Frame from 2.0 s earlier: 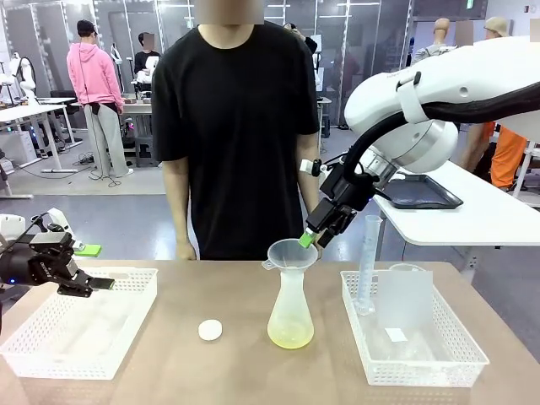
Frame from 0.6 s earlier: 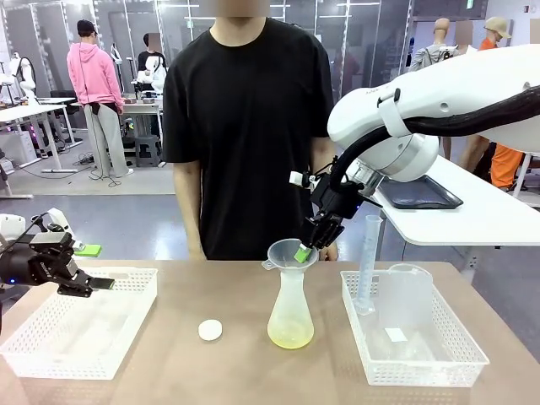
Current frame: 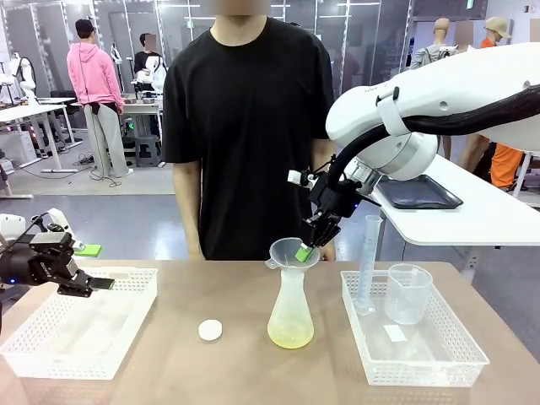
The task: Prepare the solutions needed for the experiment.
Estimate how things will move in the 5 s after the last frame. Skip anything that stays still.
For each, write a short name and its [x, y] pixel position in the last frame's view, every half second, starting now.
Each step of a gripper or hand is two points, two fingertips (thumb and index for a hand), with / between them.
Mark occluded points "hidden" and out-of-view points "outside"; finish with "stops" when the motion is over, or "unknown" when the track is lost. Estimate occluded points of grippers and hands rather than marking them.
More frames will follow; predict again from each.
translucent plastic funnel: [293, 262] [293, 262] [291, 254] [289, 247] [290, 240] [291, 233] [292, 226] [334, 222] [376, 217] [411, 219] [418, 246]
conical flask with yellow liquid: [290, 312] [290, 312] [290, 312] [290, 312] [290, 312] [290, 312] [290, 312] [290, 312] [290, 312] [289, 308] [283, 286]
hand on the left: [204, 267]/[198, 277] [204, 267]/[198, 277] [204, 267]/[198, 277] [204, 267]/[198, 277] [205, 267]/[199, 276] [205, 267]/[199, 276] [206, 267]/[200, 276] [205, 265]/[199, 275] [203, 264]/[198, 273] [203, 265]/[198, 275] [208, 276]/[199, 288]
hand on the right: [320, 256]/[326, 264] [318, 256]/[324, 263] [317, 257]/[323, 263] [316, 257]/[322, 263] [316, 258]/[323, 264] [317, 258]/[323, 264] [317, 258]/[323, 265] [303, 266]/[314, 275] [290, 274]/[306, 286] [278, 275]/[296, 290] [277, 250]/[285, 268]
robot's right gripper: [301, 258]/[301, 258] [302, 257]/[301, 257] [300, 253]/[299, 253] [297, 242]/[296, 242] [297, 233]/[296, 233] [296, 222]/[295, 223] [301, 219]/[300, 219] [345, 202]/[344, 202] [409, 198]/[408, 198] [416, 207]/[416, 207] [418, 213]/[418, 212]

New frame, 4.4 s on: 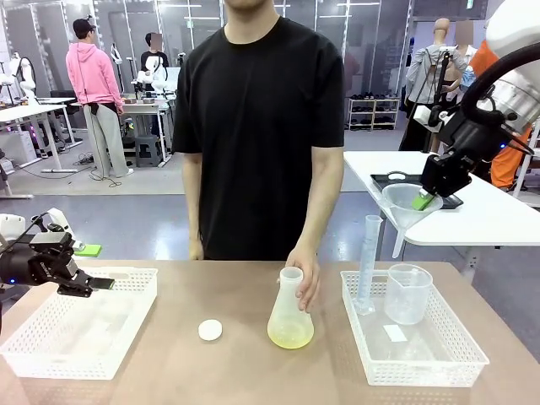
translucent plastic funnel: [409, 213] [416, 241] [424, 268] [424, 293] [412, 311] [406, 319] [395, 320] [388, 322] [388, 326] stops
conical flask with yellow liquid: [290, 312] [284, 291] [279, 269] [271, 253] [267, 243] [270, 237] [273, 236] [273, 238] [270, 240] [267, 242] [266, 245]
white screw cap: [210, 330] [210, 330] [210, 330] [218, 311] [255, 218] [265, 198] [268, 199] [269, 201] [268, 204] [266, 207] [265, 209]
hand on the left: [202, 262]/[197, 273] [207, 274]/[199, 286] [212, 285]/[201, 299] [226, 297]/[217, 312] [249, 214]/[256, 212] [254, 197]/[265, 192] [258, 198]/[271, 194] [261, 199]/[274, 197] [263, 200]/[271, 204] [264, 201]/[268, 210] [267, 202]/[264, 212]
hand on the right: [278, 280]/[299, 294] [277, 255]/[287, 272] [276, 230]/[276, 250] [273, 213]/[267, 232] [269, 209]/[265, 221] [270, 204]/[266, 215] [273, 204]/[268, 216] [274, 206]/[269, 218] [273, 207]/[268, 221] [271, 209]/[267, 224] [271, 211]/[266, 226]
robot's right gripper: [416, 208]/[416, 207] [417, 208]/[416, 208] [433, 252]/[432, 252] [436, 287]/[435, 286] [426, 302]/[425, 302] [424, 313]/[420, 313] [419, 308]/[409, 307] [419, 306]/[409, 306] [419, 306]/[409, 306] [418, 305]/[408, 305] [410, 275]/[401, 269]

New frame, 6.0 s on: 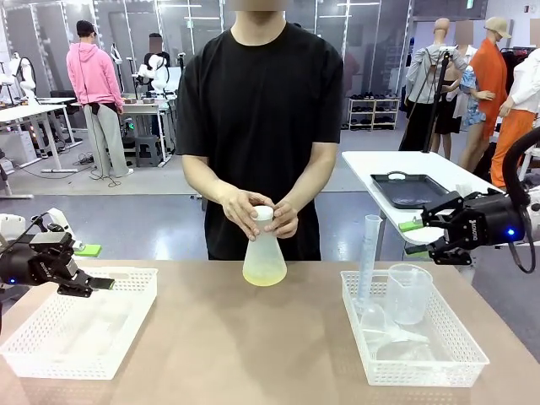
translucent plastic funnel: [387, 329] [387, 329] [387, 329] [387, 329] [387, 329] [387, 329] [387, 329] [387, 329] [389, 320] [395, 272] [412, 208]
conical flask with yellow liquid: [264, 250] [254, 277] [235, 313] stops
white screw cap: [262, 213] [252, 239] [235, 274] [233, 278] stops
white perforated basket: [410, 329] [410, 329] [410, 329] [410, 329] [410, 329] [410, 329] [410, 329] [410, 329] [410, 320] [410, 274] [422, 211]
tall graduated cylinder: [367, 266] [367, 266] [367, 266] [367, 266] [367, 266] [367, 266] [367, 266] [367, 266] [368, 259] [375, 225] [394, 174]
clear plastic beaker: [408, 294] [408, 294] [408, 294] [408, 294] [408, 294] [408, 294] [408, 294] [408, 294] [408, 286] [410, 248] [424, 192]
hand on the left: [273, 205]/[256, 216] [260, 231]/[243, 243] [245, 264]/[224, 279] [238, 259]/[213, 279] [226, 249]/[218, 258] [261, 238]/[257, 246] [317, 251]/[315, 259] [376, 294]/[385, 312] [407, 334]/[422, 361] [399, 276]/[409, 291] [423, 208]/[431, 217]
hand on the right: [270, 214]/[265, 230] [274, 227]/[281, 250] [312, 240]/[315, 245] [310, 243]/[309, 249] [305, 236]/[307, 243] [310, 231]/[313, 237] [327, 217]/[324, 223] [345, 216]/[345, 226] [360, 253]/[378, 266] [367, 224]/[386, 236] [383, 179]/[402, 182]
robot's left gripper: [99, 254]/[111, 283] [99, 254]/[111, 283] [99, 254]/[111, 283] [99, 254]/[111, 283] [99, 254]/[111, 283] [101, 251]/[116, 269] [108, 274]/[120, 258] [122, 288]/[127, 257] [122, 288]/[127, 258] [147, 282]/[154, 251] [177, 299]/[190, 269]

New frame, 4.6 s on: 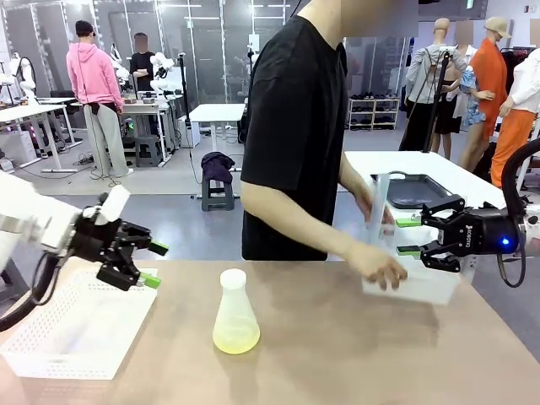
translucent plastic funnel: [397, 262] [416, 195] [414, 179] [409, 182] stops
white perforated basket: [410, 265] [426, 198] [420, 181] [413, 186] stops
tall graduated cylinder: [376, 219] [398, 163] [394, 153] [394, 160] stops
clear plastic beaker: [411, 240] [427, 180] [417, 167] [415, 174] stops
hand on the left: [397, 264]/[406, 278] [429, 194]/[437, 202] [425, 177]/[431, 183] [421, 182]/[427, 189] [421, 182]/[427, 189] [422, 183]/[428, 190] stops
hand on the right: [368, 219]/[388, 230] [387, 169]/[405, 170] [384, 159]/[400, 160] [384, 167]/[398, 168] [384, 168]/[398, 169] [385, 168]/[399, 169] stops
robot's left gripper: [156, 282]/[165, 251] [181, 299]/[193, 270] [185, 297]/[196, 269] [190, 305]/[203, 277] [195, 309]/[209, 282] [201, 307]/[216, 280] [212, 305]/[226, 279] [222, 301]/[236, 278] [224, 303]/[241, 282] [225, 309]/[245, 288] [231, 312]/[251, 290]

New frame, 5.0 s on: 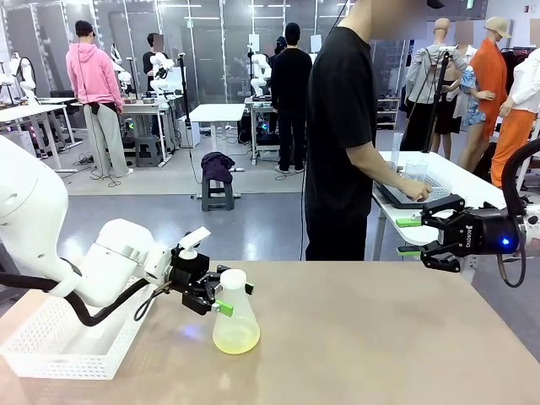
conical flask with yellow liquid: [235, 316] [235, 316] [235, 315] [232, 313] [212, 304] [161, 281] [110, 257] [77, 263] [80, 279] [88, 288] [95, 295]
white screw cap: [233, 278] [233, 278] [232, 278] [229, 275] [213, 266] [157, 241] [102, 216] [66, 222] [67, 240] [77, 251] [85, 258]
robot's left gripper: [231, 312]/[251, 290] [238, 313]/[255, 294] [246, 308]/[254, 299] [250, 302]/[253, 298] [237, 293]/[242, 287] [194, 267]/[200, 260] [126, 238]/[133, 232] [90, 240]/[97, 234] [92, 257]/[98, 251] [101, 267]/[107, 261] [109, 275]/[114, 269]

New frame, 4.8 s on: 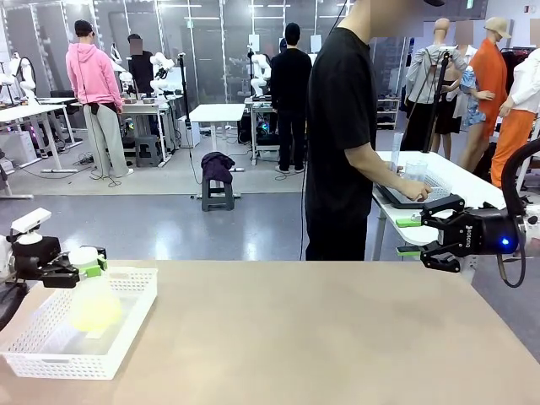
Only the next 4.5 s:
conical flask with yellow liquid: [93, 293] [98, 298] [101, 300] stops
white screw cap: [83, 256] [89, 262] [92, 265] stops
robot's left gripper: [105, 272]/[111, 266] [111, 278]/[117, 272] [113, 280]/[118, 274] [105, 287]/[120, 270] [100, 289]/[119, 269] [100, 290]/[119, 269] [92, 288]/[110, 268] [52, 286]/[71, 266] [19, 268]/[43, 268] [5, 263]/[22, 291]

